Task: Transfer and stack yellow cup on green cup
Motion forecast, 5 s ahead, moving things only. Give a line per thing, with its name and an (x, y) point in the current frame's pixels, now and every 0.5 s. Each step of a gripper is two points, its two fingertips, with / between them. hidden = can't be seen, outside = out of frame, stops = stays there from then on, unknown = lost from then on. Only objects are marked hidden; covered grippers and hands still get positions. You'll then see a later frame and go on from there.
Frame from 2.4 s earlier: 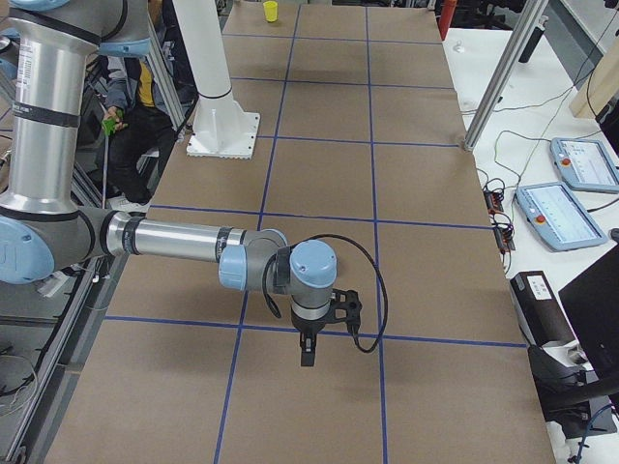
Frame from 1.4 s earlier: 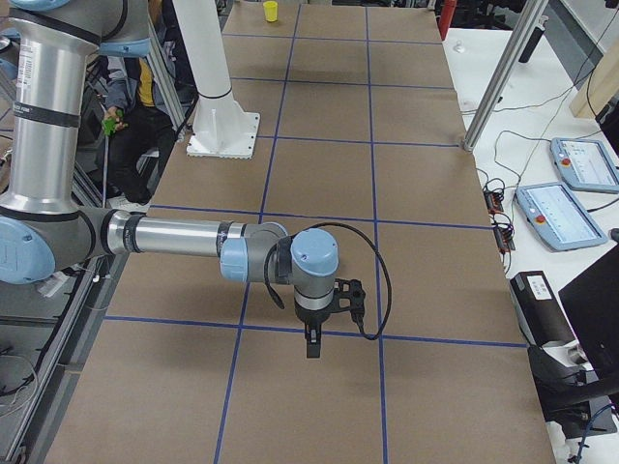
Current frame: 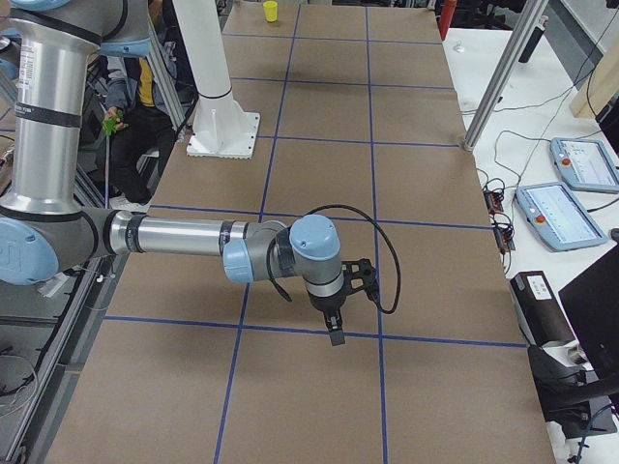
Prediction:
robot's left gripper: outside outside outside outside outside outside outside (282, 3)/outside (277, 12)/(290, 7) (271, 17)/(283, 13) (268, 16)/(279, 12)
robot's right gripper: (331, 307)/(338, 341) (323, 311)/(329, 346) (319, 308)/(324, 343) (316, 312)/(320, 347) (313, 316)/(318, 351) (315, 315)/(320, 350) (316, 315)/(322, 349) stops

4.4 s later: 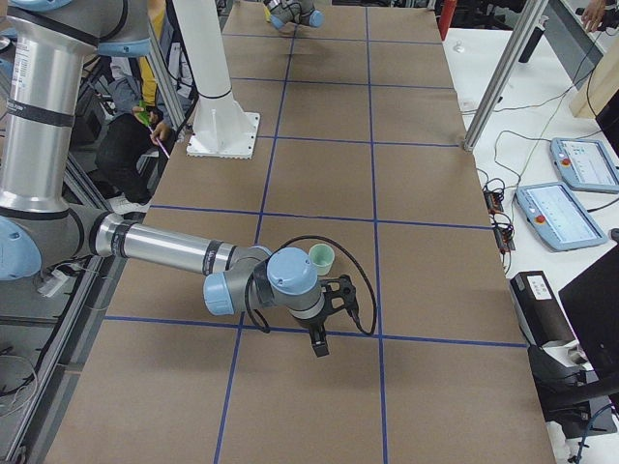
robot's left gripper: (272, 16)/(284, 12) (269, 16)/(280, 12) (266, 15)/(276, 11) (263, 16)/(274, 11) (262, 15)/(271, 10) (261, 14)/(270, 10) (261, 12)/(268, 10) outside outside outside outside

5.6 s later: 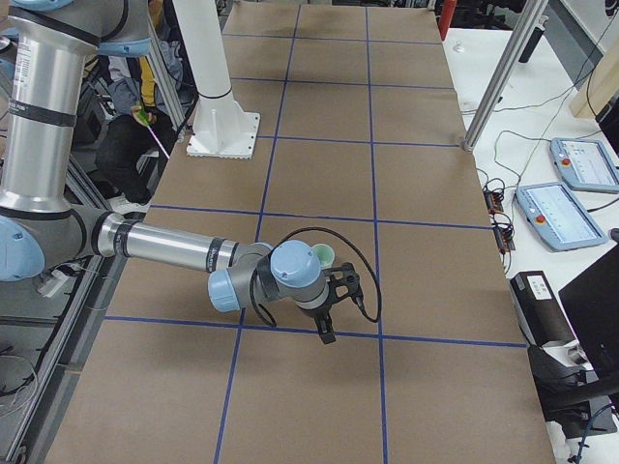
yellow cup: hidden hidden hidden hidden (357, 2) (349, 19) (337, 42) (335, 55) (337, 65) (337, 71) (335, 72)
robot's left gripper: outside outside outside outside outside (357, 27)/(341, 26) (343, 55)/(327, 54) (340, 72)/(324, 71) (345, 77)/(328, 76) (346, 81)/(330, 81) (343, 84)/(326, 84)
robot's right gripper: (321, 301)/(330, 334) (321, 299)/(330, 333) (321, 297)/(330, 330) (327, 287)/(336, 321) (340, 269)/(351, 301) (362, 216)/(371, 248) (378, 133)/(382, 162) (371, 84)/(372, 111) (359, 63)/(359, 88) (349, 58)/(348, 80) (343, 65)/(344, 85)

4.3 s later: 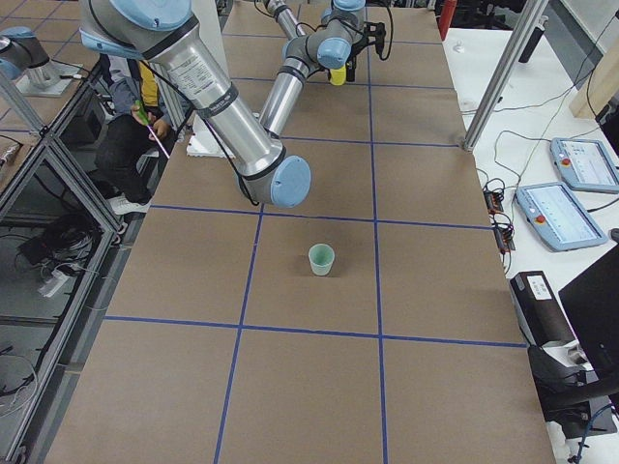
yellow cup: (338, 71) (336, 72) (334, 73) (333, 74) (332, 75) (332, 75) (331, 76) (329, 77) (329, 78) (329, 80) (333, 84)
robot's left gripper: (346, 80)/(330, 79) (344, 82)/(328, 82) (342, 84)/(325, 84) (342, 84)/(325, 84) (342, 84)/(325, 84) (341, 84)/(324, 84) (340, 85)/(323, 85) (338, 86)/(321, 86) stops
robot's right gripper: (352, 58)/(352, 81) (346, 61)/(346, 82) (338, 68)/(341, 88) (333, 70)/(337, 89) (330, 71)/(333, 89) (329, 75)/(332, 90) (331, 79)/(333, 92) (331, 81)/(333, 91) (332, 84)/(332, 87) (332, 85)/(332, 86) (335, 90)/(335, 91)

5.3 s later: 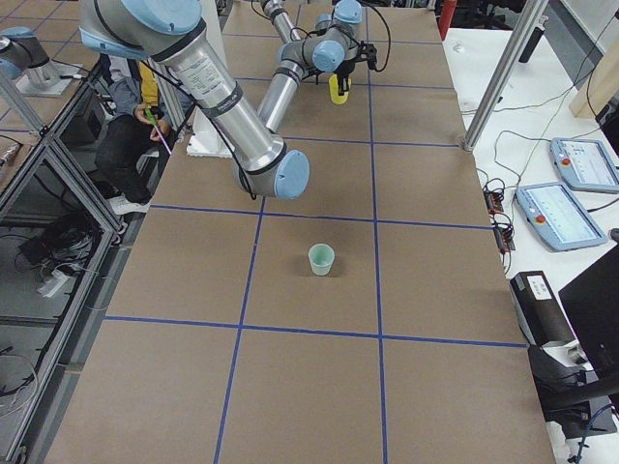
yellow cup: (339, 89) (373, 109) (382, 132) (388, 154) (373, 173) (359, 191) (352, 200) (346, 207) (339, 215) (334, 227) (329, 239)
robot's left gripper: (340, 84)/(317, 84) (348, 81)/(325, 82) (374, 66)/(355, 71) (393, 38)/(378, 47) (388, 8)/(376, 13) (373, 1)/(365, 7) outside/(354, 1) outside/(347, 6) outside/(340, 4) outside outside
robot's right gripper: (345, 98)/(345, 98) (375, 113)/(375, 114) (392, 134)/(392, 135) (390, 159)/(390, 160) (379, 180)/(379, 181) (363, 197)/(363, 199) (348, 215)/(348, 216) (346, 220)/(346, 221) (343, 222)/(343, 223) (337, 241)/(337, 242) (328, 252)/(328, 253)

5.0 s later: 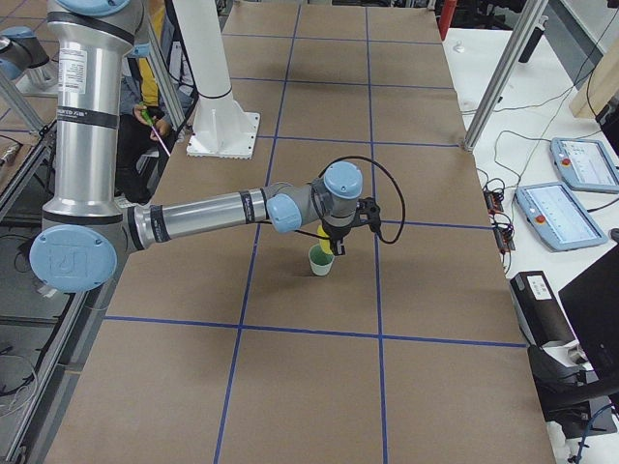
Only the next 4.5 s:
yellow cup: (329, 239) (325, 246) (322, 252) (320, 256) (321, 256) hidden hidden hidden (321, 256) (321, 256)
robot's right gripper: (328, 252)/(328, 253) (325, 254)/(325, 256) (327, 253)/(327, 254) (328, 240)/(332, 260) (337, 244)/(343, 272) (341, 283)/(346, 315) (326, 307)/(329, 342) (322, 314)/(324, 349) (320, 319)/(321, 354) (320, 319)/(321, 355)

